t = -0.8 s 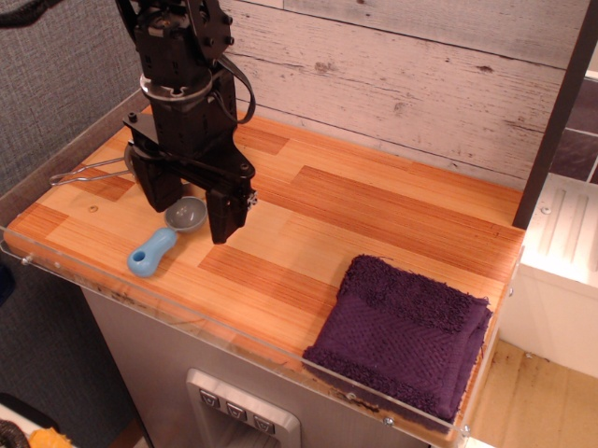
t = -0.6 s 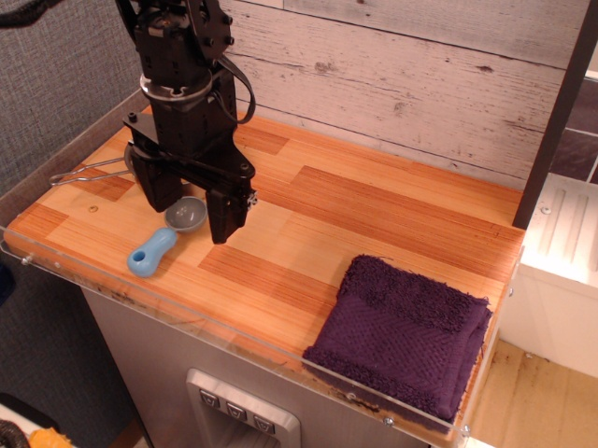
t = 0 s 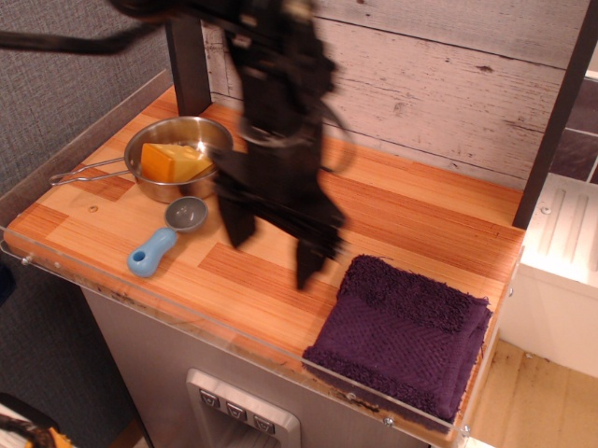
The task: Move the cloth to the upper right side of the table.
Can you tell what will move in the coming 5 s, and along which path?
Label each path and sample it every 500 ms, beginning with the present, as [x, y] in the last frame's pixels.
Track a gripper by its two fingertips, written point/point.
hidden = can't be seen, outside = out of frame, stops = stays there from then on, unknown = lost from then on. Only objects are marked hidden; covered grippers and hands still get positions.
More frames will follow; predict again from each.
purple cloth: [402, 336] [402, 336] [402, 336] [403, 334] [406, 330] [430, 277] [448, 235] [439, 232] [426, 228] [418, 225] [418, 225]
black robot gripper: [237, 245]/[303, 287] [317, 305]/[392, 346] [348, 328]/[423, 366] [361, 333]/[432, 370] [364, 329]/[434, 370] [393, 275]/[459, 310] [415, 230]/[476, 262] [408, 225]/[469, 257] [405, 190]/[469, 217] [359, 163]/[427, 189] [280, 171]/[350, 203]

